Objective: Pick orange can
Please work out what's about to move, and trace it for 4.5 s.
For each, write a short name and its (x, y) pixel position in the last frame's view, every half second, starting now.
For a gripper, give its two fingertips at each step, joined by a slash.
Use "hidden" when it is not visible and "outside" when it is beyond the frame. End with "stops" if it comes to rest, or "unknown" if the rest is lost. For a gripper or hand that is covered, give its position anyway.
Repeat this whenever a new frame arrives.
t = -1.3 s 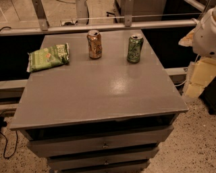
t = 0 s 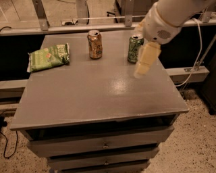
orange can: (95, 45) (95, 45) (95, 45) (95, 45) (95, 45) (95, 45) (95, 45) (94, 45) (93, 41) (93, 36)
robot gripper: (138, 76)/(135, 30) (116, 66)/(119, 26) (107, 62)/(113, 26) (103, 62)/(110, 28) (97, 60)/(104, 31) (90, 58)/(98, 35) (86, 54)/(92, 36) (86, 51)/(90, 39) (85, 46)/(89, 36) (85, 42)/(88, 33)

